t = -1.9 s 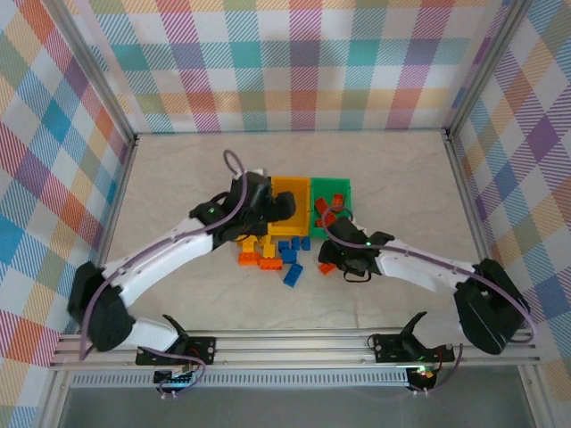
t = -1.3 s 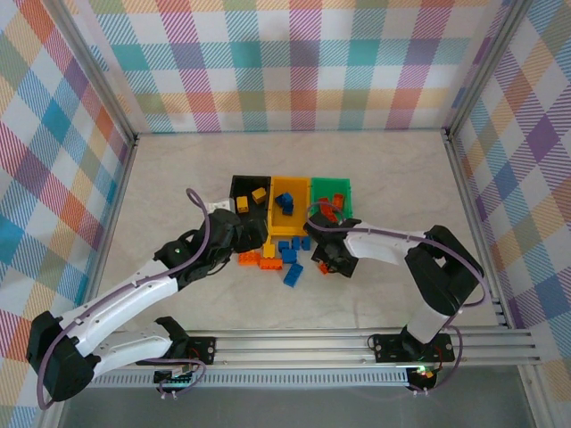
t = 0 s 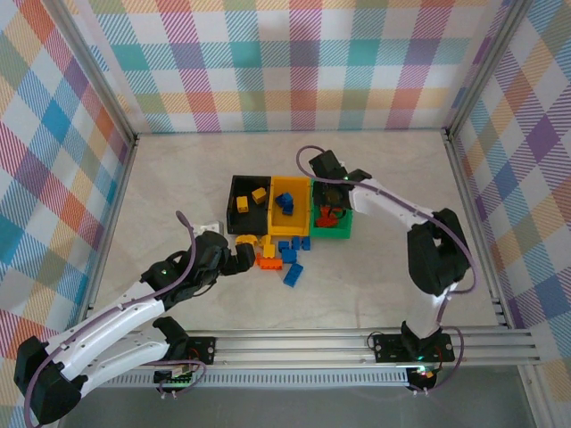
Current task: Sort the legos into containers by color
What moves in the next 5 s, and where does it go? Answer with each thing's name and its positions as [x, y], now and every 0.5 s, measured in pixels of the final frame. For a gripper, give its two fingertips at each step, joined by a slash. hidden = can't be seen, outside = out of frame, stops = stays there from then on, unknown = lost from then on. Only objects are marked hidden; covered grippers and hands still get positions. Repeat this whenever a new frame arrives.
long blue brick: [293, 275] [293, 275] hidden hidden hidden hidden [298, 207] stops
long orange-red brick: [270, 264] [270, 264] [270, 264] hidden hidden [270, 264] [270, 264] [270, 264] [270, 264] [269, 270] [268, 280]
robot's left gripper: [217, 255]/[248, 250] [229, 261]/[258, 260] [276, 274]/[298, 284] [285, 274]/[298, 281] [284, 268]/[293, 271] [284, 209]/[293, 209] [287, 201]/[306, 201] [257, 207]/[288, 204] [210, 243]/[241, 236] [200, 246]/[232, 238] [194, 246]/[227, 238]
robot's right gripper: [321, 196]/[332, 197] [319, 192]/[342, 194] [328, 208]/[352, 213] [331, 203]/[356, 208] [334, 205]/[359, 210] [336, 213]/[361, 219] [334, 214]/[358, 220] [312, 226]/[335, 228] [262, 260]/[279, 251] [259, 270]/[273, 260] [257, 289]/[273, 275]

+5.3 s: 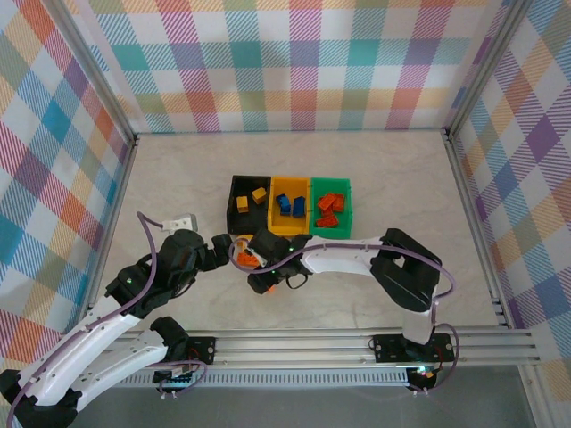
long orange-red brick: [267, 285] hidden hidden hidden [330, 209] [330, 209] [330, 209] [330, 209] hidden hidden hidden
robot's left gripper: [193, 247]/[226, 239] [191, 249]/[224, 241] [204, 249]/[236, 243] [207, 254]/[238, 248] [223, 254]/[255, 254] [230, 256]/[260, 257] [238, 255]/[257, 256] [248, 256]/[267, 258] [310, 215]/[328, 217] [322, 207]/[346, 210] [307, 206]/[336, 208]
robot's right gripper: [256, 284]/[271, 272] [264, 286]/[270, 281] [314, 218]/[321, 217] [319, 195]/[336, 197] [316, 196]/[340, 199] [318, 196]/[343, 200] [320, 197]/[345, 201] [325, 206]/[350, 211] [349, 220]/[376, 228] [359, 222]/[387, 231] [355, 225]/[381, 233]

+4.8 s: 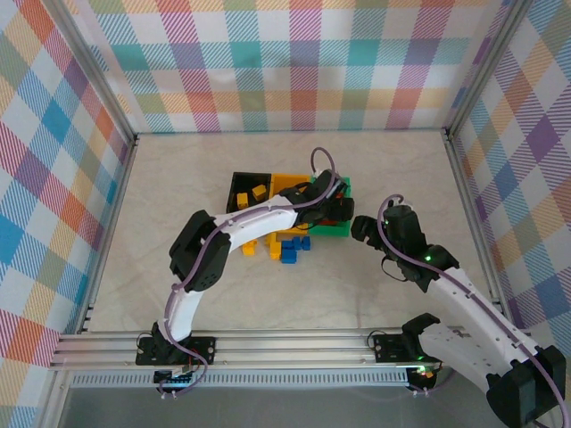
yellow brick: [248, 249] hidden hidden hidden hidden hidden [246, 215] stops
robot's left gripper: [321, 206]/[347, 208] [267, 217]/[300, 220] [241, 242]/[264, 246] [239, 245]/[258, 247] [244, 249]/[253, 250] [244, 201]/[253, 200] [239, 195]/[265, 192] [227, 221]/[257, 213] [215, 247]/[244, 237] [213, 248]/[241, 238] [209, 251]/[237, 241]
robot's right gripper: [359, 223]/[386, 232] [342, 232]/[368, 238] [339, 232]/[364, 237] [340, 231]/[366, 236] [342, 230]/[368, 236] [342, 230]/[368, 236] [339, 231]/[365, 236] [295, 260]/[320, 258] [286, 253]/[310, 252] [307, 261]/[333, 262] [300, 264]/[320, 262]

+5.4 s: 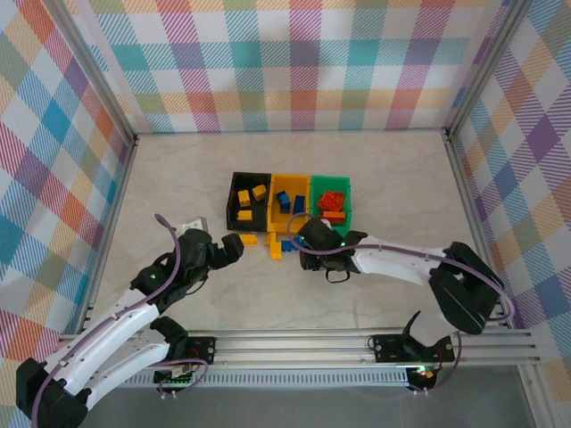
yellow brick: [275, 251] [275, 251] [275, 251] hidden hidden hidden hidden hidden [248, 206] stops
robot's left gripper: [208, 251]/[236, 240] [220, 253]/[247, 245] [238, 260]/[265, 258] [268, 254]/[285, 257] [267, 251]/[282, 254] [267, 256]/[276, 258] [239, 208]/[249, 208] [243, 191]/[259, 190] [240, 196]/[271, 190] [235, 250]/[265, 247] [227, 250]/[257, 246]
robot's right gripper: [306, 259]/[319, 257] [287, 201]/[299, 200] [278, 193]/[303, 191] [299, 205]/[326, 204] [303, 207]/[330, 206] [306, 208]/[333, 207] [310, 216]/[337, 217] [313, 220]/[340, 221] [307, 229]/[333, 230] [304, 240]/[329, 242] [319, 247]/[340, 250]

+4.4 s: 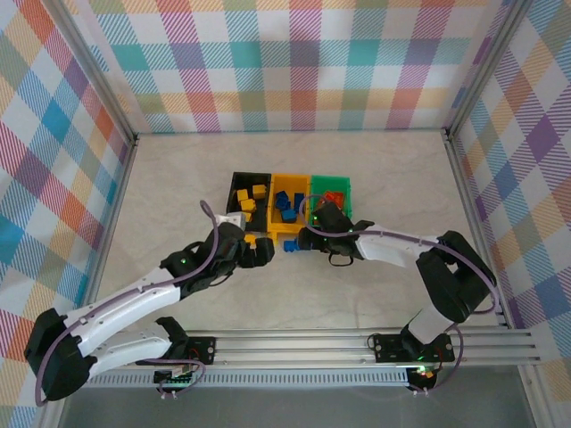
robot's left gripper: [238, 246]/[269, 244] [228, 249]/[258, 245] [224, 250]/[254, 246] [220, 253]/[250, 248] [216, 256]/[247, 250] [216, 256]/[247, 250] [215, 254]/[245, 248] [210, 257]/[240, 250] stops
robot's right gripper: [304, 240]/[329, 242] [313, 242]/[334, 246] [312, 244]/[335, 246] [320, 248]/[327, 248] [294, 202]/[302, 201] [279, 192]/[302, 191] [294, 226]/[318, 225] [296, 247]/[312, 248] [298, 242]/[311, 243] [306, 246]/[325, 247] [301, 245]/[315, 245]

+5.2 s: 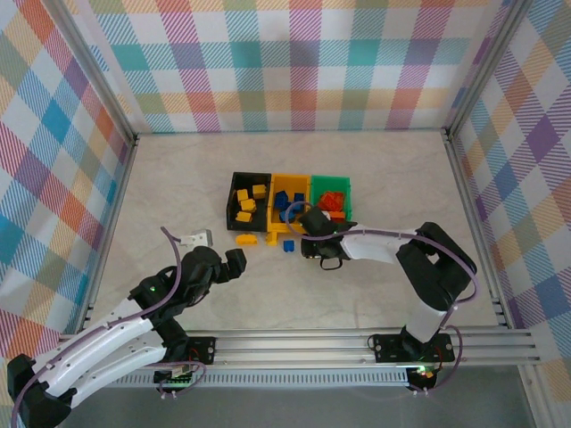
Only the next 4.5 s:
small blue brick: [289, 246] [289, 246] [289, 246] [289, 246] hidden hidden hidden hidden hidden [302, 189]
robot's left gripper: [208, 260]/[239, 253] [214, 258]/[244, 252] [228, 257]/[257, 253] [267, 253]/[291, 256] [278, 245]/[299, 249] [283, 244]/[296, 246] [279, 241]/[289, 242] [249, 198]/[259, 196] [275, 185]/[285, 184] [260, 194]/[288, 191]
robot's right gripper: [307, 248]/[315, 248] [297, 227]/[304, 227] [277, 207]/[294, 207] [297, 208]/[321, 208] [312, 217]/[337, 217] [315, 219]/[340, 219] [318, 224]/[343, 224] [318, 226]/[343, 228] stops

